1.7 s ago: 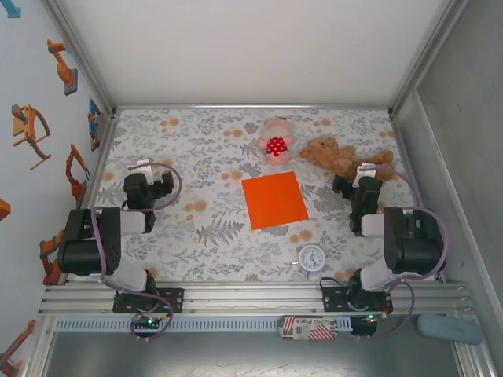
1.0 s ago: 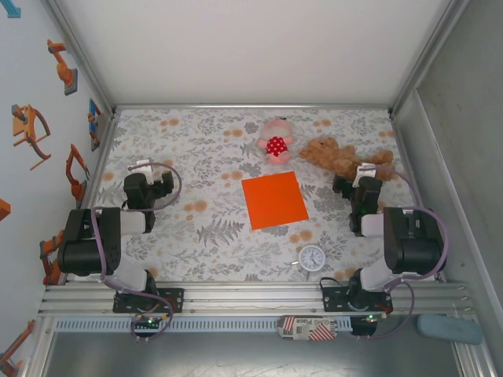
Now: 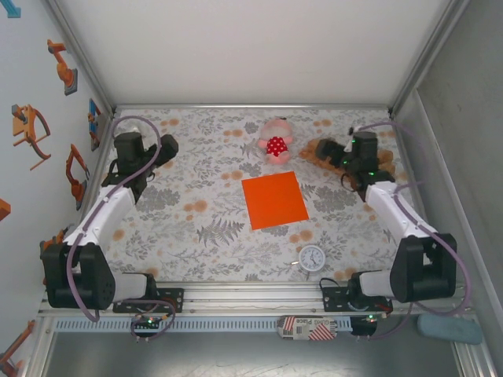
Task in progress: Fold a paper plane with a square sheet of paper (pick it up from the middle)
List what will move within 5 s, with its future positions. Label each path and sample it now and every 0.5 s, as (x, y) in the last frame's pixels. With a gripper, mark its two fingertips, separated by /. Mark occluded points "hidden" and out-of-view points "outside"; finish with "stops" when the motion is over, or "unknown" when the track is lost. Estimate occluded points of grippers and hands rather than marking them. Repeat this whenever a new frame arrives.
orange square paper sheet: (274, 200) (274, 200) (274, 200) (256, 204) (240, 193) (240, 193) (240, 192) (238, 189) (234, 186) (234, 183) (235, 173)
robot's left gripper: (149, 154)/(171, 142) (176, 171)/(194, 157) (188, 178)/(204, 164) (191, 188)/(208, 174) (206, 192)/(223, 180) (221, 183)/(240, 174) (224, 189)/(243, 180) (224, 188)/(243, 178) (224, 188)/(242, 179) (224, 189)/(240, 181) (226, 189)/(234, 186)
robot's right gripper: (321, 145)/(344, 155) (273, 178)/(294, 184) (273, 182)/(294, 190) (259, 189)/(278, 202) (248, 173)/(262, 184) (254, 181)/(263, 186) (256, 186)/(265, 190) (252, 185)/(261, 188) (246, 183)/(251, 186) (244, 184)/(248, 186) (243, 185)/(247, 188)

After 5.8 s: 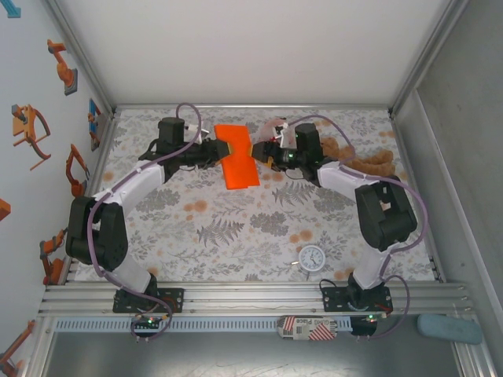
orange square paper sheet: (237, 156) (237, 158) (237, 159) (244, 165) (262, 171) (263, 182) (260, 193) (260, 197) (264, 196) stops
robot's left gripper: (231, 155)/(233, 153) (232, 156)/(234, 154) (231, 159)/(234, 157) (221, 164)/(231, 156) (200, 176)/(217, 165) (199, 185)/(215, 173) (219, 198)/(234, 190) (224, 195)/(239, 187) (236, 195)/(250, 187) (250, 195)/(261, 191) (253, 197)/(261, 194)
robot's right gripper: (248, 153)/(256, 159) (246, 153)/(249, 156) (249, 154)/(250, 155) (257, 159)/(257, 160) (272, 157)/(272, 157) (243, 178)/(243, 178) (249, 192)/(249, 192) (253, 189)/(254, 189) (265, 190)/(265, 190) (270, 192)/(270, 192) (273, 194)/(273, 194)

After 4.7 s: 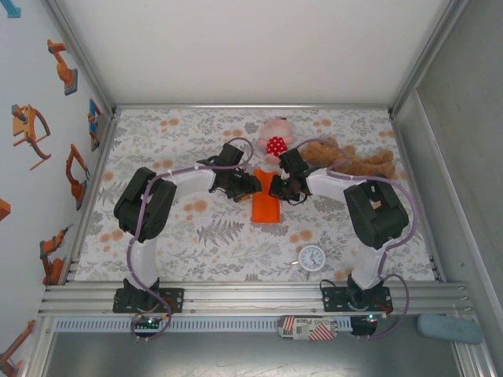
robot's right gripper: (272, 194)/(272, 194) (275, 192)/(278, 193) (284, 183)/(295, 188) (283, 185)/(292, 190) (283, 186)/(292, 190) (281, 186)/(289, 191) (275, 192)/(279, 194) (273, 193)/(277, 195) (270, 197)/(273, 198) stops

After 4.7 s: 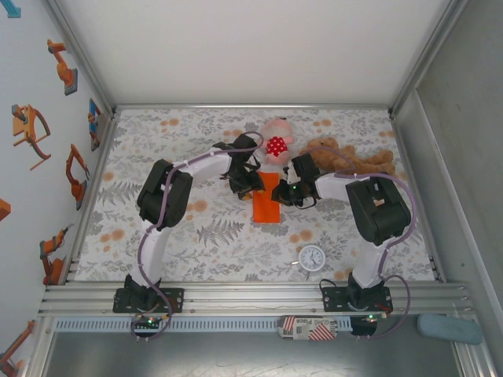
orange square paper sheet: (266, 197) (262, 198) (259, 199) (256, 200) stops
robot's left gripper: (252, 199)/(262, 195) (239, 187)/(251, 182) (258, 182)/(261, 181) (259, 196)/(260, 196) (258, 201)/(259, 201) (250, 203)/(251, 203) (237, 193)/(238, 193) (254, 196)/(255, 196) (233, 192)/(234, 191) (255, 190)/(256, 189) (243, 188)/(244, 188)
robot's right gripper: (271, 199)/(273, 200) (268, 200)/(269, 201) (263, 202)/(263, 202) stops

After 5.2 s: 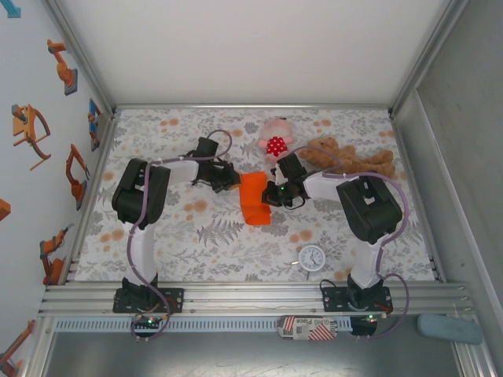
robot's left gripper: (240, 184)/(241, 184) (250, 172)/(251, 172) (243, 176)/(244, 176) (235, 171)/(236, 170) (256, 199)/(256, 199) (247, 211)/(247, 211) (242, 207)/(242, 207) (252, 215)/(252, 215) (236, 220)/(237, 220) (248, 221)/(248, 221) (232, 215)/(233, 215)

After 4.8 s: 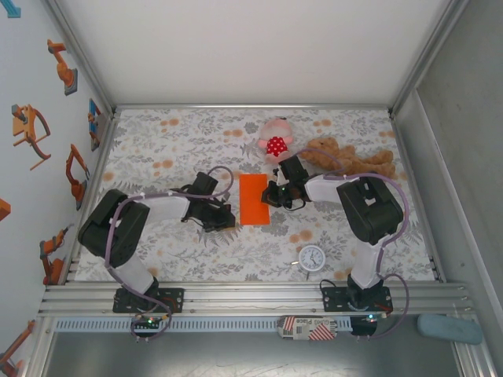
robot's left gripper: (235, 227)/(236, 227) (232, 199)/(237, 197) (244, 191)/(252, 187) (249, 192)/(256, 189) (249, 194)/(256, 190) stops
robot's right gripper: (263, 204)/(263, 204) (265, 194)/(267, 195) (278, 191)/(289, 196) (280, 192)/(290, 198) (276, 194)/(285, 200) (272, 213)/(280, 217) (270, 219)/(276, 222) (268, 219)/(272, 222) (268, 218)/(271, 219) (270, 218)/(270, 218) (273, 216)/(273, 216)

